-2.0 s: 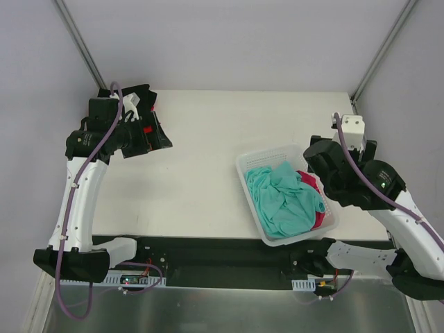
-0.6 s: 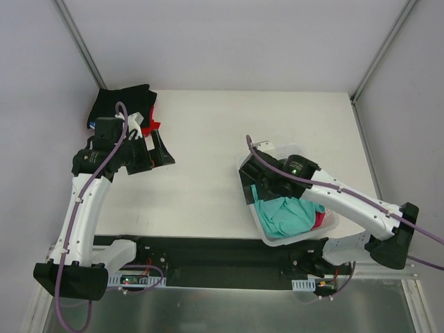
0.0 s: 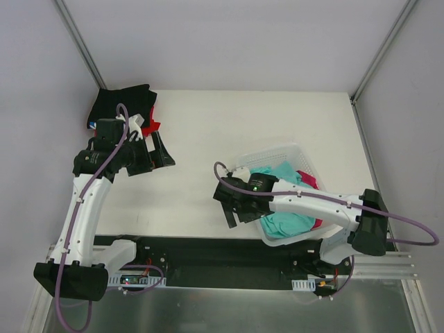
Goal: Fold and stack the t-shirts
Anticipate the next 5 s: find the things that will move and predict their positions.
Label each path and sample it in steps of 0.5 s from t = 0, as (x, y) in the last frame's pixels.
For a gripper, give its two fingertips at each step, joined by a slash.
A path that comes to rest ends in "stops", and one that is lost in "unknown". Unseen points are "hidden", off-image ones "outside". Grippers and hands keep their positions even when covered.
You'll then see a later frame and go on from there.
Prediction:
white plastic basket: (287, 195) (287, 195) (300, 186) (314, 177) (317, 175) (317, 175) (317, 175) (322, 171) (336, 157) (342, 151) (342, 151)
teal t-shirt: (284, 200) (284, 200) (297, 191) (311, 182) (314, 180) (314, 180) (314, 180) (318, 176) (330, 162) (336, 155) (336, 155)
magenta t-shirt: (305, 198) (305, 198) (317, 195) (329, 192) (332, 191) (332, 191) (332, 191) (336, 187) (348, 173) (354, 166) (354, 166)
robot's left gripper: (152, 168)/(174, 161) (153, 168)/(175, 162) (153, 171)/(175, 165) (153, 172)/(174, 167) (153, 175)/(175, 169) stops
robot's right gripper: (236, 222)/(261, 213) (256, 211)/(279, 203) (274, 178)/(298, 173) (272, 163)/(298, 160) (272, 184)/(299, 185) (259, 188)/(285, 190) (265, 215)/(292, 218) (289, 211)/(314, 219) (306, 194)/(329, 202) (319, 184)/(342, 192) (340, 187)/(362, 199)

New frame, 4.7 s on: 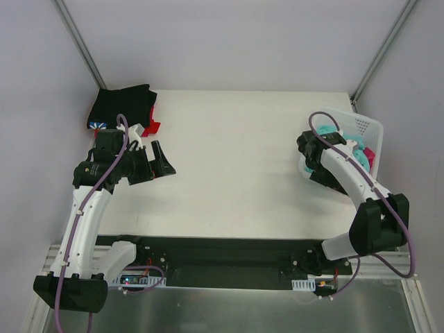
white plastic basket: (342, 151) (342, 151) (342, 151) (342, 151) (342, 151) (339, 149) (325, 141) (321, 137) (321, 137) (321, 137) (334, 135)
teal t-shirt: (336, 155) (336, 155) (336, 155) (336, 155) (336, 155) (333, 153) (322, 145) (318, 142) (318, 142) (318, 142) (332, 140)
magenta t-shirt: (354, 166) (354, 166) (354, 166) hidden hidden hidden hidden hidden (332, 144) (332, 144) (344, 139)
robot's right gripper: (328, 185)/(351, 194) (347, 189)/(367, 200) (345, 175)/(368, 183) (313, 141)/(336, 147) (302, 115)/(323, 123) (302, 120)/(317, 131) (273, 106)/(285, 117) (273, 94)/(292, 98) (269, 151)/(276, 152) (273, 168)/(291, 168) (282, 161)/(299, 161)

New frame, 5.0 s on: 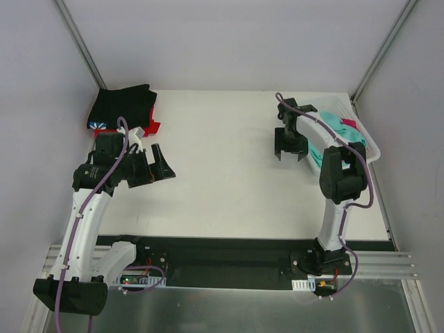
white plastic basket: (335, 135) (346, 130) (354, 126) (354, 126) (354, 126) (354, 125) (353, 119) stops
teal t-shirt: (334, 139) (344, 135) (352, 132) (352, 132) (352, 132) (352, 131) (350, 124) (350, 124) (350, 124) (347, 115) (343, 104)
magenta t-shirt: (345, 138) (355, 137) (363, 137) (363, 137) (363, 137) (362, 136) (356, 130) hidden (356, 130) stops
robot's right gripper: (282, 159)/(298, 159) (282, 134)/(298, 136) (286, 128)/(303, 132) (302, 140)/(327, 146) (321, 164)/(346, 172) (321, 160)/(344, 167) (320, 140)/(342, 147) (332, 122)/(356, 131) (344, 126)/(365, 134) (353, 133)/(353, 133) (369, 70)/(369, 70)

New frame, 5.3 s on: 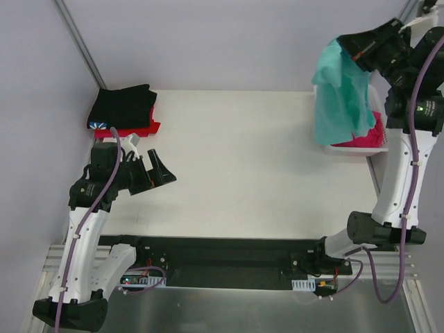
teal t-shirt: (341, 97) (305, 126) (278, 157) (258, 180) stops
robot's left gripper: (155, 184)/(175, 176) (155, 185)/(175, 177) (155, 185)/(175, 177) (155, 185)/(175, 177) (158, 192)/(178, 185) (161, 195)/(181, 189) (167, 198)/(187, 192) stops
robot's right gripper: (339, 38)/(339, 38) (307, 73)/(307, 73) (276, 110)/(276, 110) (259, 134)/(259, 134) (265, 130)/(279, 130) (274, 149)/(290, 147) (267, 168)/(280, 163) (265, 168)/(276, 163) (265, 174)/(275, 169) (272, 152)/(272, 152) (265, 138)/(265, 138)

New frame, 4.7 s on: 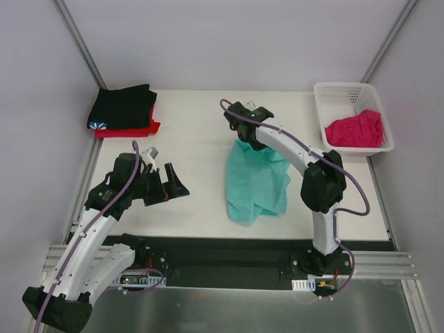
teal t-shirt: (256, 180) (256, 180) (257, 191) stops
robot's right gripper: (271, 144)/(271, 144) (261, 156)/(261, 156) (267, 193)/(267, 193) (225, 180)/(232, 175) (247, 172)/(257, 161) (247, 168)/(255, 160) (244, 173)/(252, 164) (260, 176)/(273, 170) (239, 172)/(250, 165) (233, 166)/(242, 160) (244, 158)/(257, 148)

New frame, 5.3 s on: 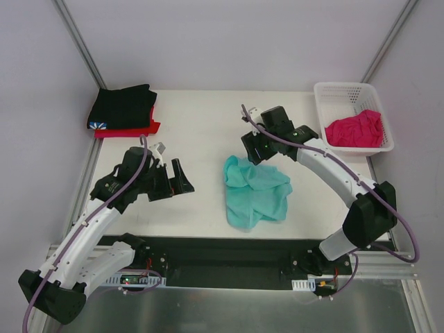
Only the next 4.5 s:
teal t-shirt: (256, 191) (256, 191) (256, 191) (256, 188) (256, 181) stops
robot's left gripper: (172, 194)/(193, 188) (172, 194)/(193, 189) (172, 194)/(193, 189) (172, 194)/(194, 188) (203, 202)/(227, 204) (217, 199)/(243, 201) (230, 205)/(248, 207) (246, 212)/(260, 214) (246, 214)/(259, 216) (243, 218)/(256, 220)
robot's right gripper: (249, 159)/(261, 151) (243, 167)/(253, 160) (242, 170)/(251, 164) (246, 164)/(246, 164) (251, 131)/(251, 131) (259, 137)/(259, 137) (264, 137)/(264, 137) (264, 138)/(264, 138) stops

